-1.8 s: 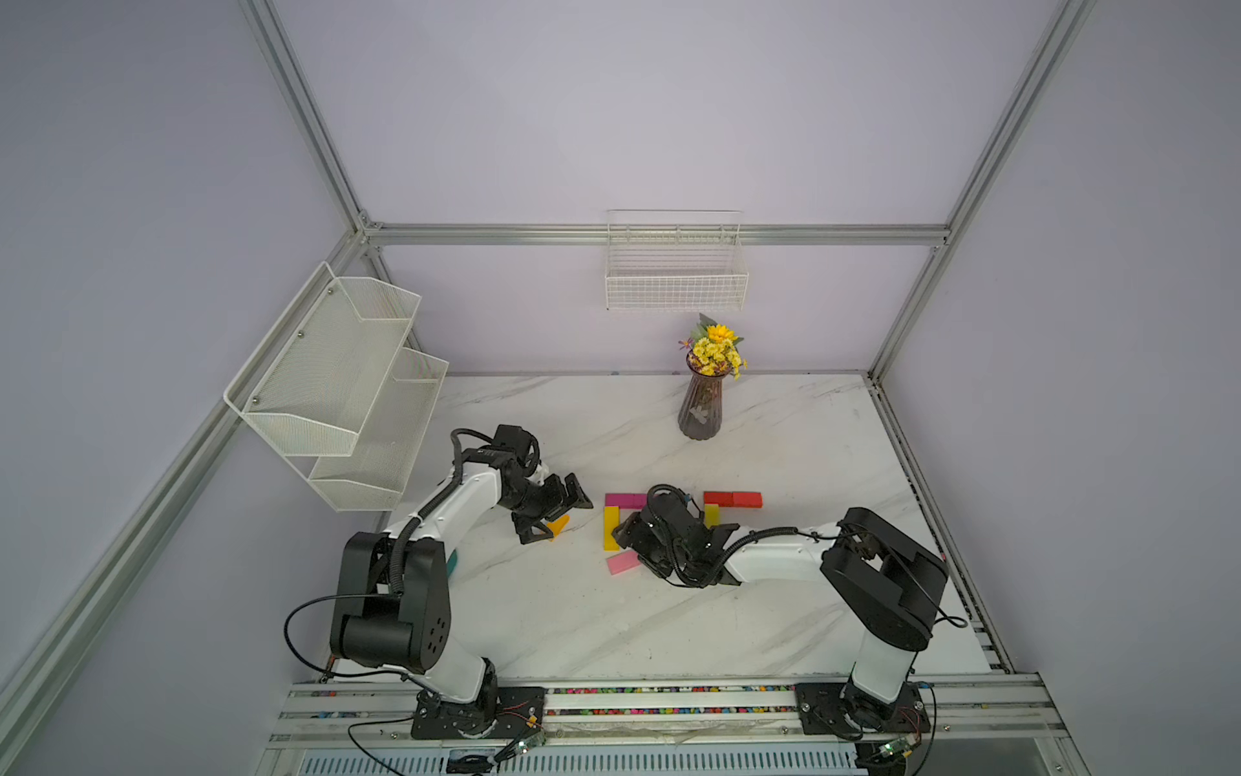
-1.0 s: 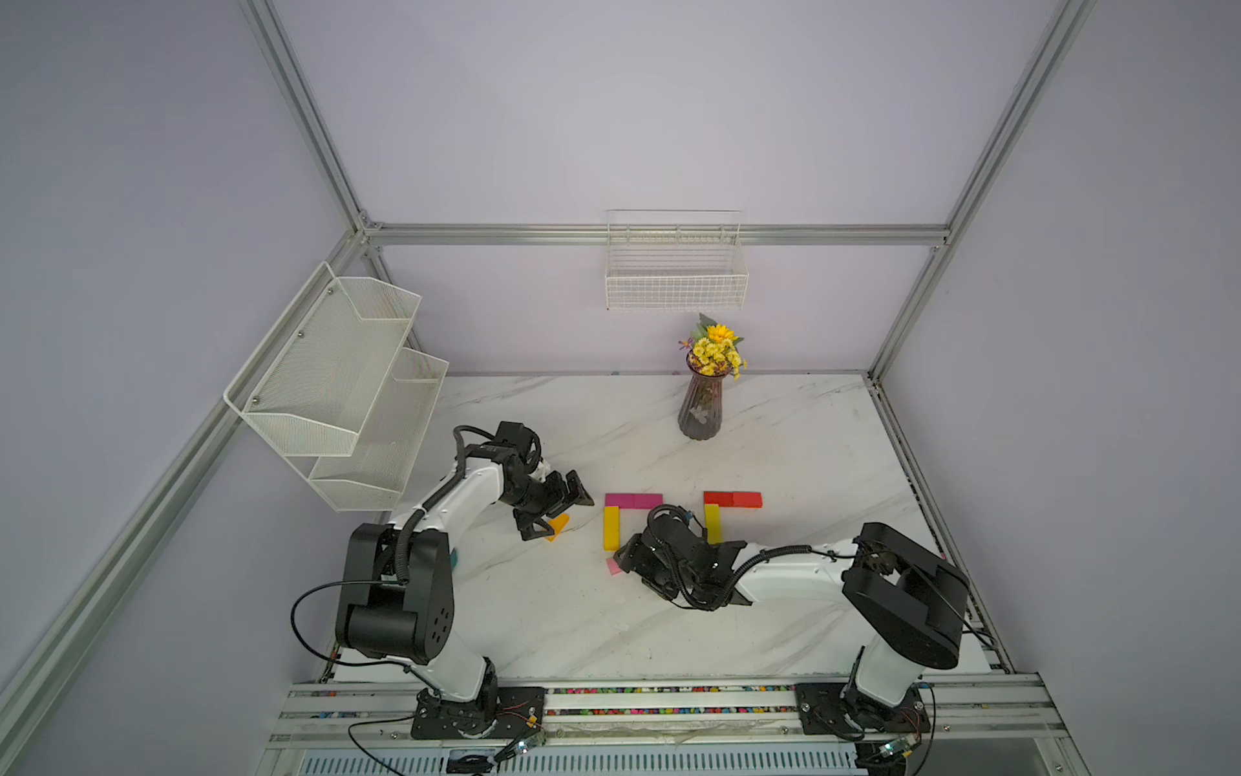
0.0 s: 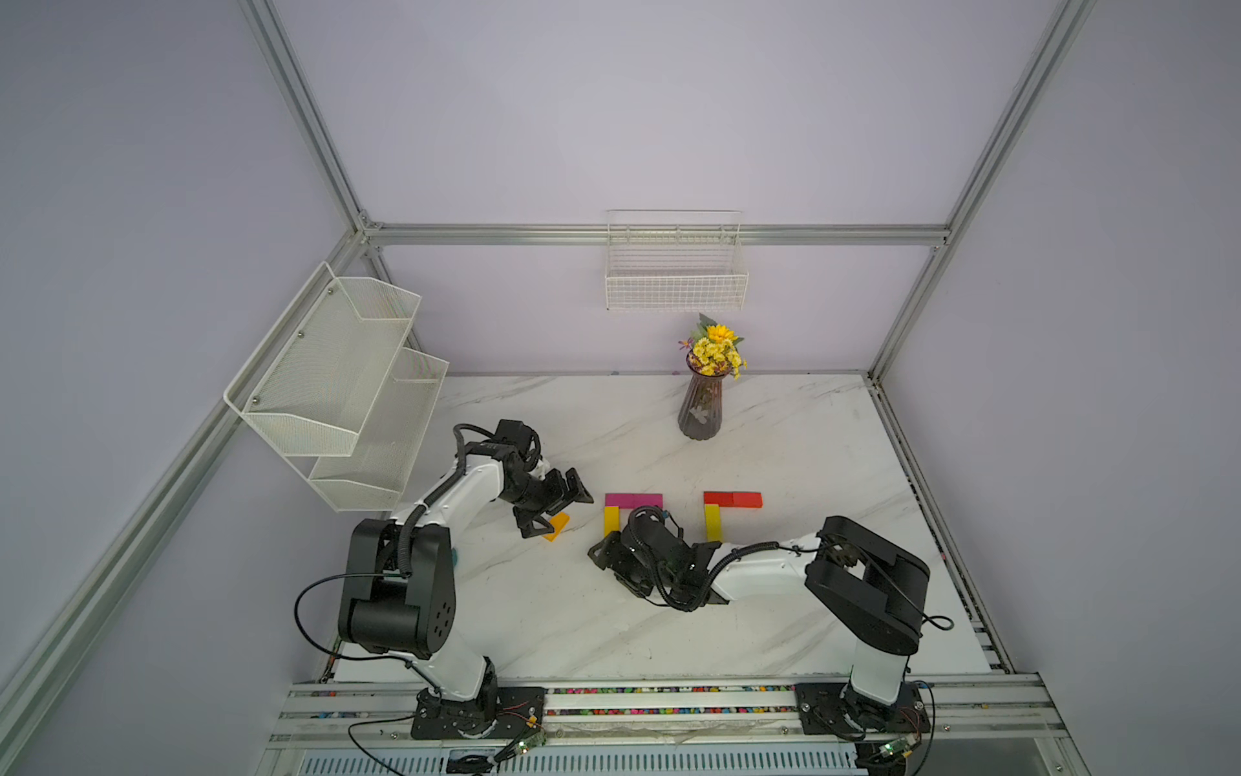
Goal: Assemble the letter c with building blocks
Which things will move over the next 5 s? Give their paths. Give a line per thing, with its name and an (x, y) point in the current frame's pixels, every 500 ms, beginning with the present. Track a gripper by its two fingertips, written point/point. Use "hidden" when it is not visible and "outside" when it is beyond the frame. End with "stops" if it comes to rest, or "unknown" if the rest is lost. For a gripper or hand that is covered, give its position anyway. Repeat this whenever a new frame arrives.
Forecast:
robot's right gripper: (590, 553)/(615, 573) (613, 564)/(638, 585) (604, 554)/(627, 576) (606, 549)/(629, 571) (613, 550)/(636, 573) (631, 535)/(653, 559) (619, 531)/(642, 553) (613, 533)/(636, 555) (620, 538)/(643, 560) (604, 565)/(630, 585) (591, 556)/(615, 576)

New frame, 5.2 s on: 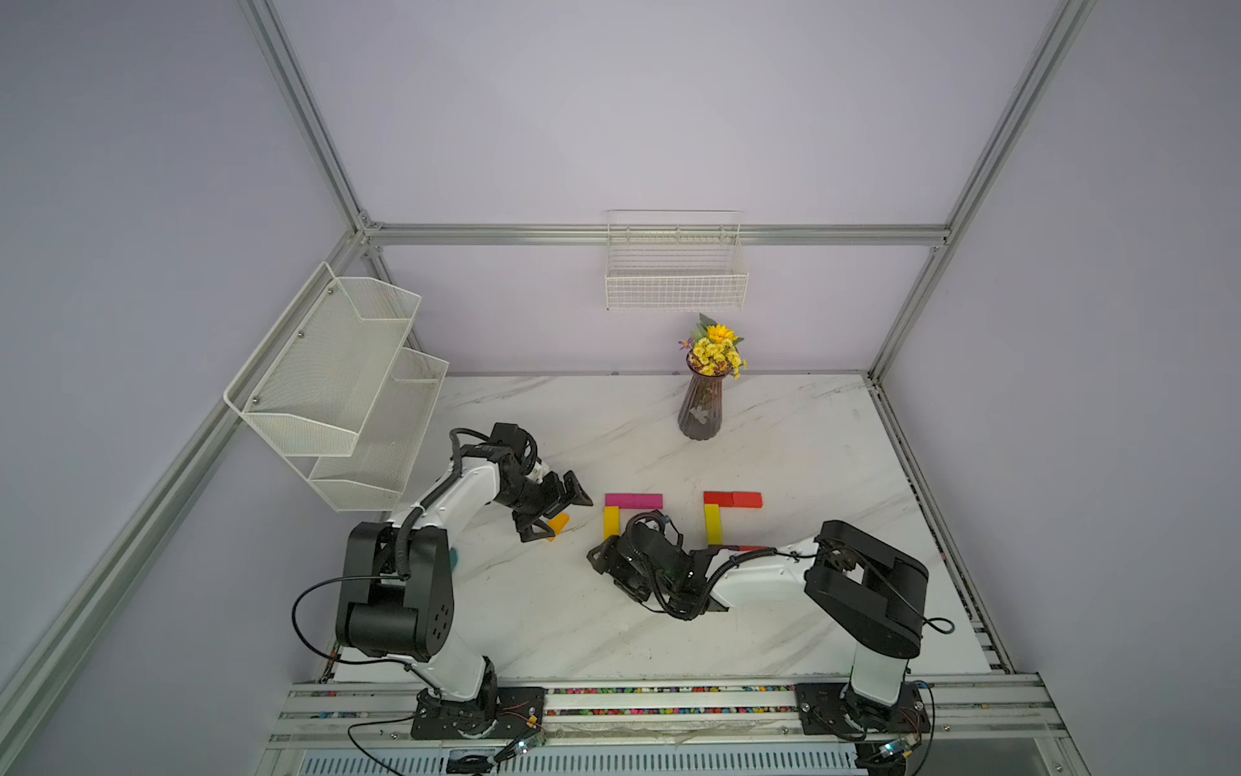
robot's left gripper: (556, 532)/(592, 503) (556, 532)/(592, 504) (556, 532)/(592, 503) (556, 533)/(592, 504) (556, 533)/(592, 504) (556, 533)/(592, 504) (555, 528)/(591, 500) (526, 512)/(570, 497) (537, 520)/(583, 523) (544, 531)/(575, 534) (557, 535)/(570, 535)
robot's right gripper: (590, 555)/(614, 575) (589, 552)/(613, 572) (589, 549)/(613, 570) (593, 551)/(616, 572) (593, 549)/(616, 570) (592, 548)/(615, 569) (591, 546)/(614, 567) (607, 530)/(630, 553) (652, 501)/(675, 524) (684, 500)/(709, 526) (689, 503)/(727, 529)

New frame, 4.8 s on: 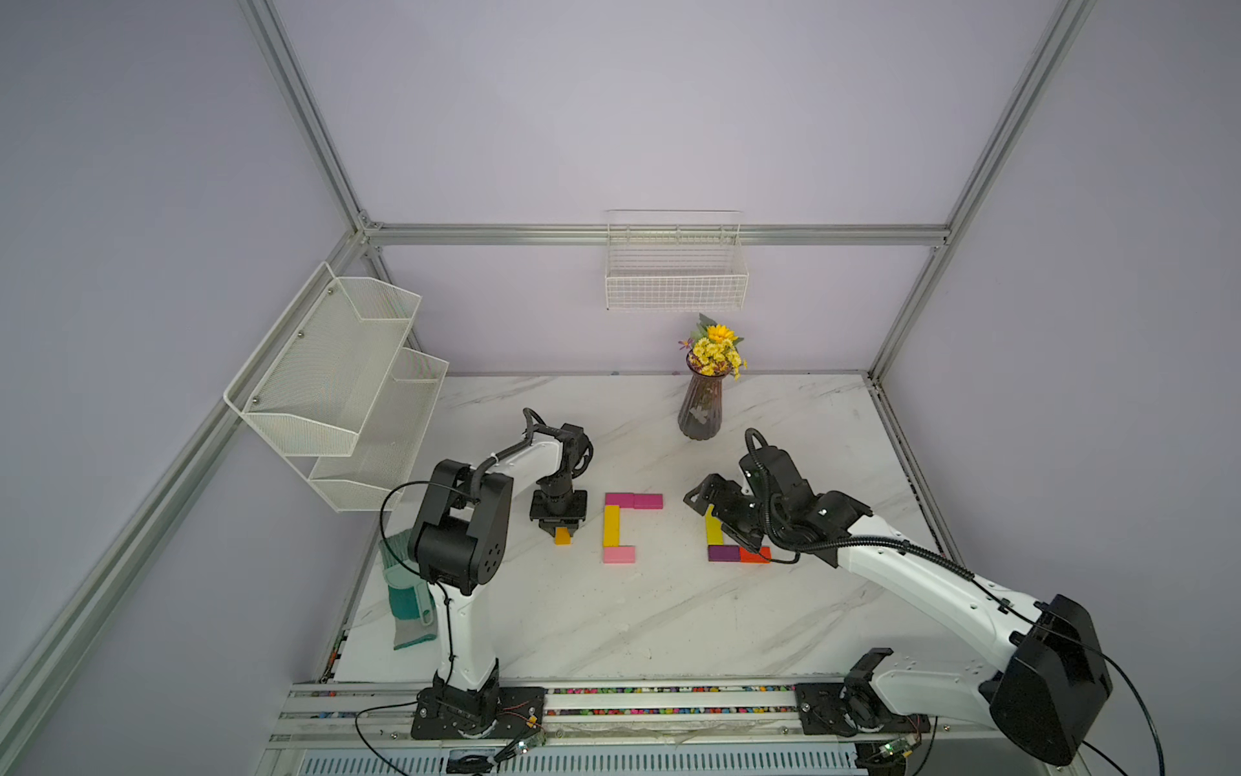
orange block: (562, 530) (591, 501) (648, 512) (679, 537) (672, 547) (666, 555) (665, 555) (665, 555) (665, 556) (656, 554) (652, 552)
robot's left gripper: (556, 535)/(571, 535) (561, 519)/(575, 519) (652, 507)/(665, 512) (685, 530)/(698, 535) (682, 535)/(694, 540) (661, 557)/(674, 563) (640, 535)/(684, 546) (552, 503)/(601, 489) (532, 514)/(576, 495) stops
robot's right gripper: (686, 498)/(721, 526) (698, 512)/(737, 537) (724, 532)/(760, 561) (744, 543)/(778, 574) (742, 544)/(778, 572) (738, 545)/(776, 571) (725, 541)/(756, 563) (659, 550)/(691, 569) (646, 549)/(680, 568) (625, 542)/(657, 562) (623, 517)/(654, 537)

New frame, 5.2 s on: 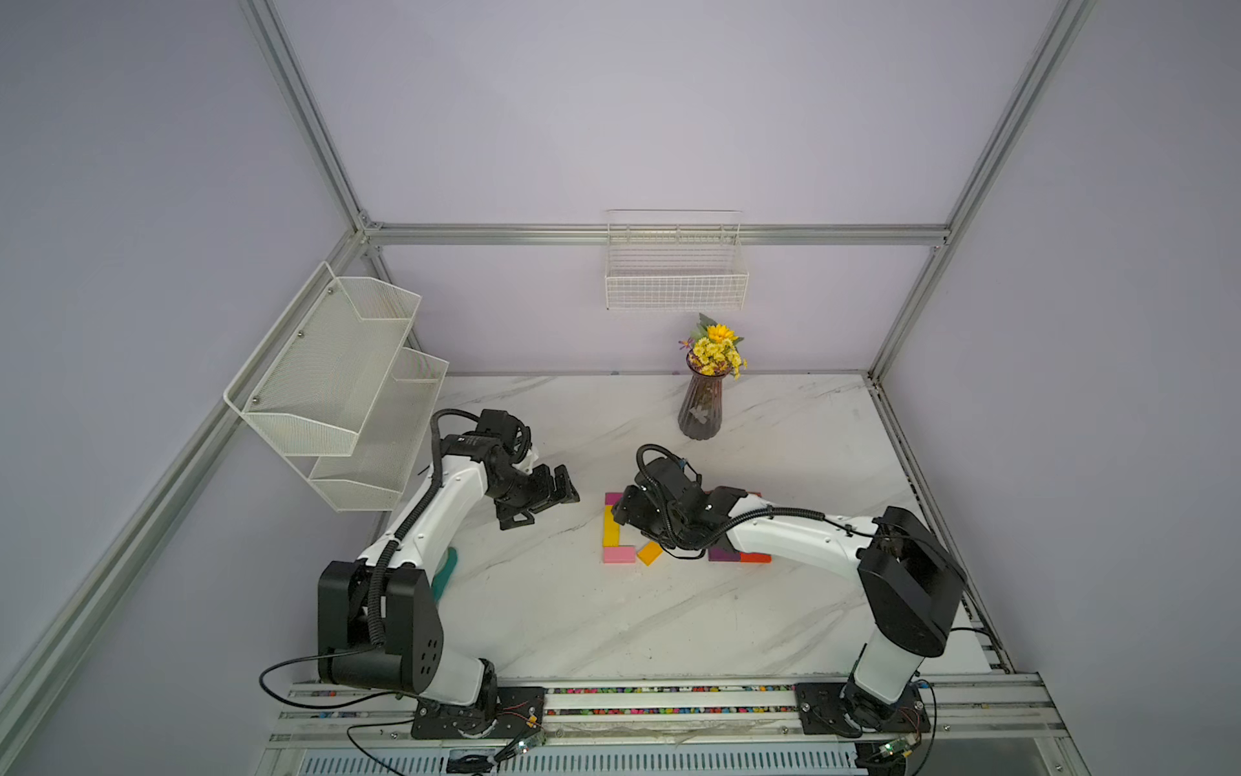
robot's left gripper: (536, 520)/(579, 499) (536, 518)/(578, 498) (537, 518)/(579, 497) (538, 517)/(580, 496) (540, 517)/(581, 495) (541, 517)/(581, 495) (541, 517)/(581, 495) (541, 517)/(581, 495) (541, 517)/(581, 495) (540, 517)/(581, 495) (478, 465)/(526, 444)
robot's right gripper: (614, 508)/(646, 526) (615, 512)/(649, 527) (619, 517)/(653, 531) (626, 527)/(661, 541) (628, 520)/(662, 537) (640, 545)/(674, 563) (638, 546)/(671, 566) (636, 545)/(667, 565) (634, 544)/(666, 564) (636, 538)/(671, 561) (747, 427)/(787, 456)

